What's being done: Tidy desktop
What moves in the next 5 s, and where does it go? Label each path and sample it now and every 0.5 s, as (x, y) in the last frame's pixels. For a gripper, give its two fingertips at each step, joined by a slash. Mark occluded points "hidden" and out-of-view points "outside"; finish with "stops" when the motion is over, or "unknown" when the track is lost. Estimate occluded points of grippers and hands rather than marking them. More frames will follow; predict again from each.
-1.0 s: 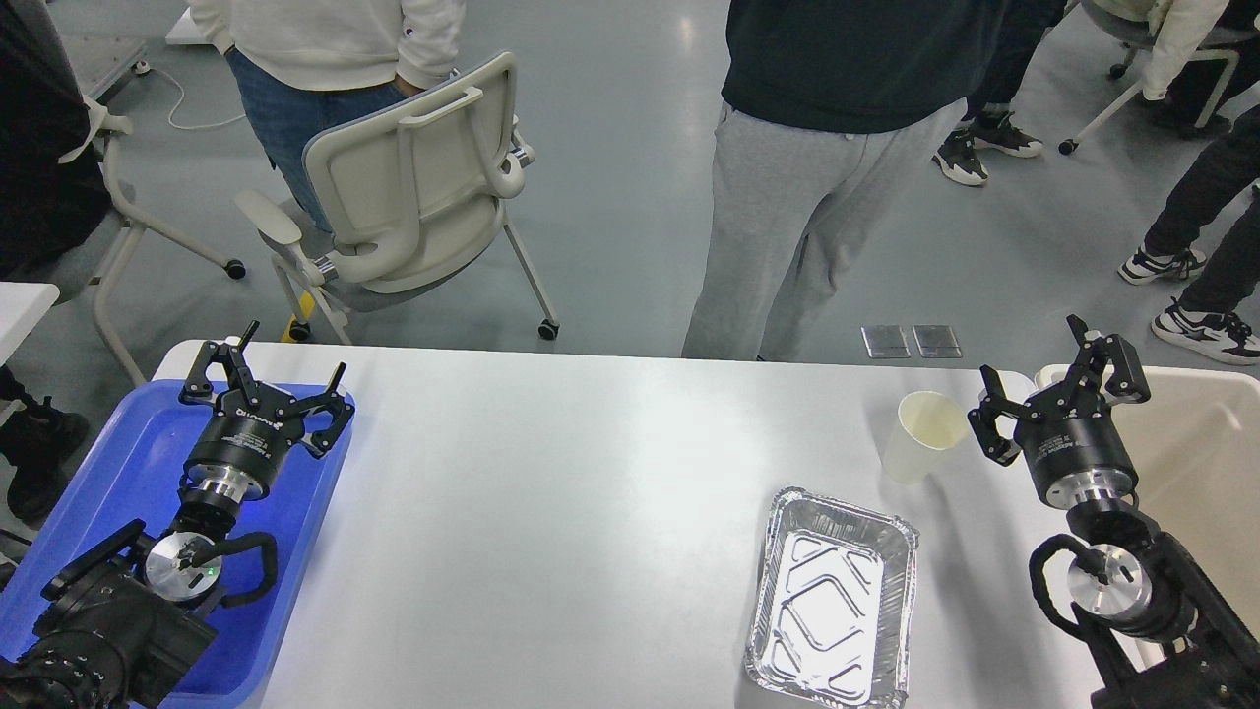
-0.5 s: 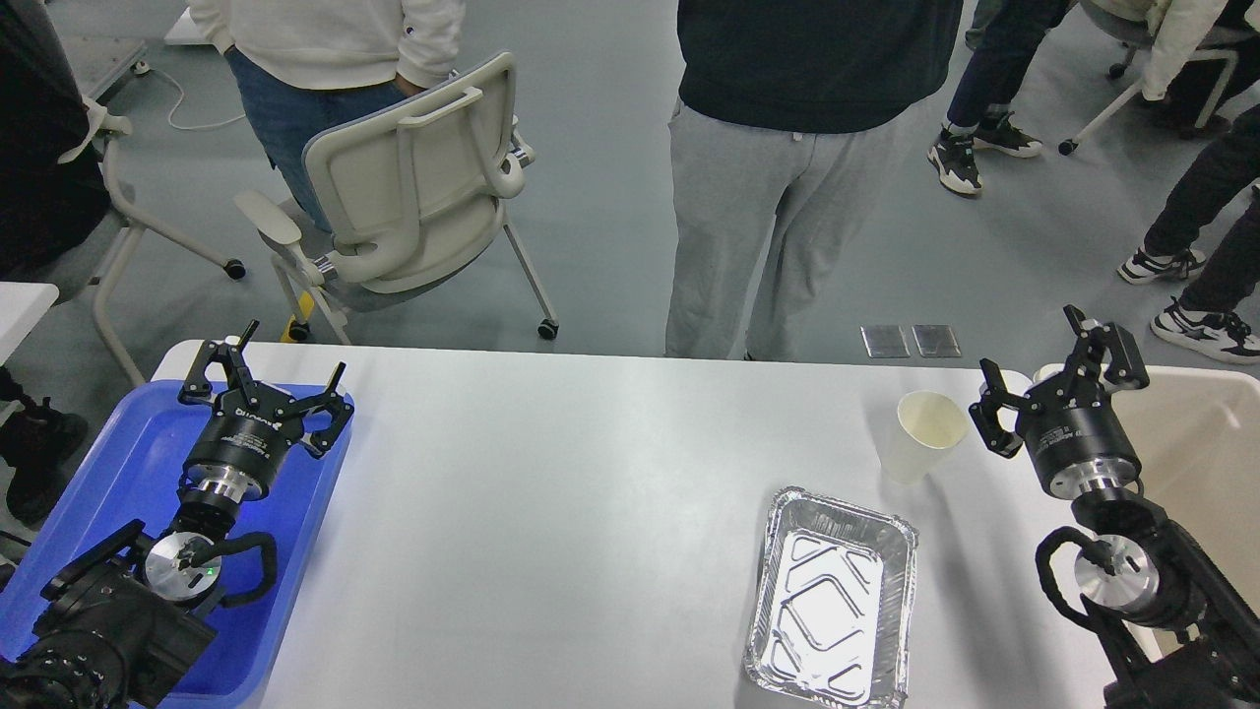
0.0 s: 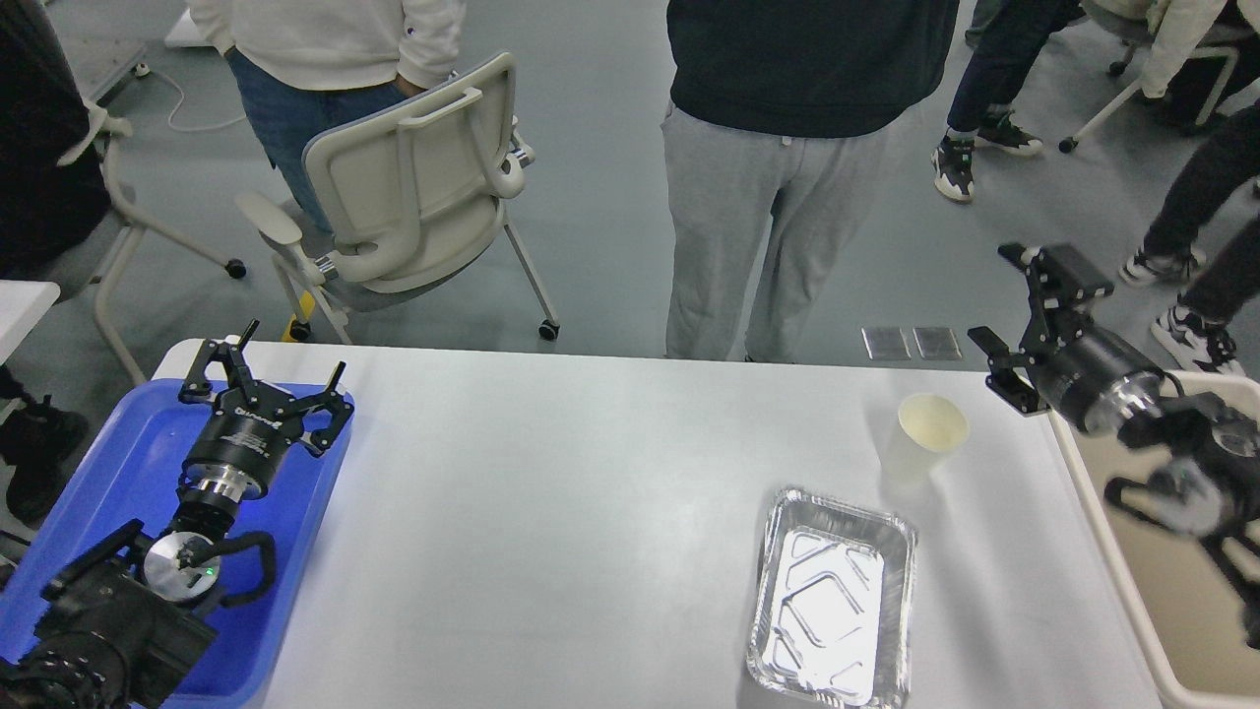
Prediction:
white paper cup: (921, 437) (921, 437) (921, 437) (923, 437) (911, 423) (900, 406) (893, 334) (1076, 296) hidden hidden hidden
robot's right gripper: (992, 238)/(979, 311) (937, 365)/(1007, 374) (925, 404)/(996, 392) (937, 412)/(937, 412) (926, 414)/(926, 414) (915, 406)/(915, 406) (904, 323)/(904, 323) (1054, 285)/(1054, 285) outside outside outside

